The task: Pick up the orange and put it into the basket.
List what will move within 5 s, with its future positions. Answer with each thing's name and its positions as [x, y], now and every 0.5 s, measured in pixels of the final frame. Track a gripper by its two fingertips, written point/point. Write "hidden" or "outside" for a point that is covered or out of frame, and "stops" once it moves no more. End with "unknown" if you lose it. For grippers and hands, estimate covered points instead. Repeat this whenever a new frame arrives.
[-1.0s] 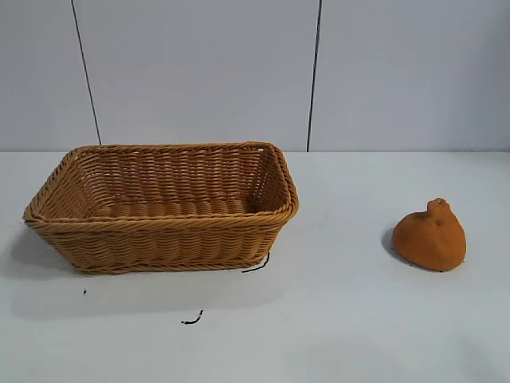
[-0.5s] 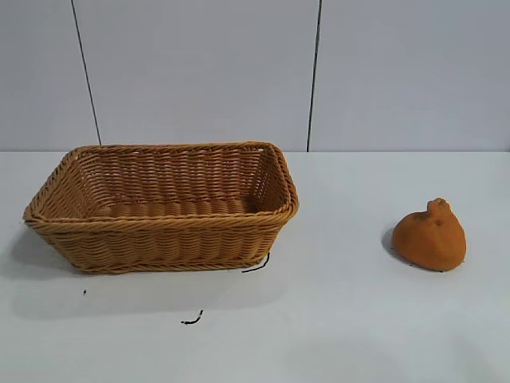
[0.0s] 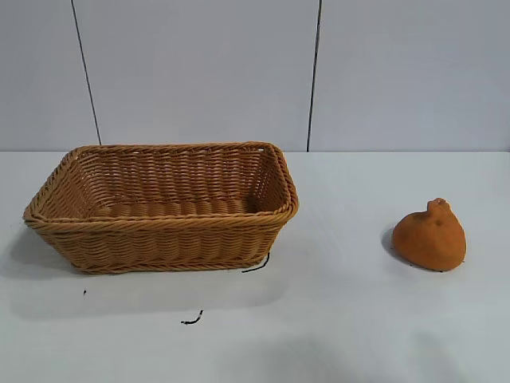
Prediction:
orange with knobby top: [430, 238] [430, 238] [430, 238] [432, 233] [423, 188] [381, 82] [238, 77] [197, 176] [195, 206] [196, 202] [196, 202]
black robot gripper: outside [455, 126]/[508, 132] [417, 168]/[489, 176] [404, 215]/[465, 216] [403, 183]/[449, 168] [361, 79]/[409, 60] [219, 73]/[264, 54] [180, 174]/[219, 154] [170, 159]/[234, 151] [230, 99]/[296, 97] [358, 86]/[423, 87]

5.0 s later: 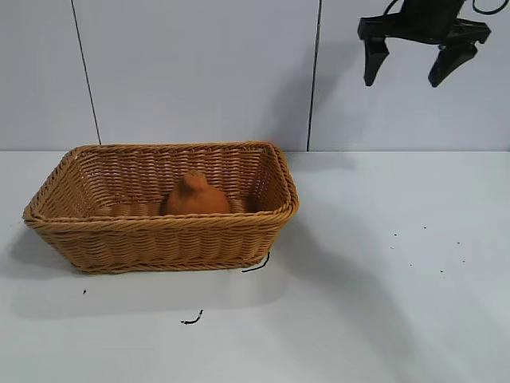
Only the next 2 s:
black robot gripper: [368, 85]/[433, 86] [396, 113]/[463, 113] [506, 180]/[508, 184] outside outside

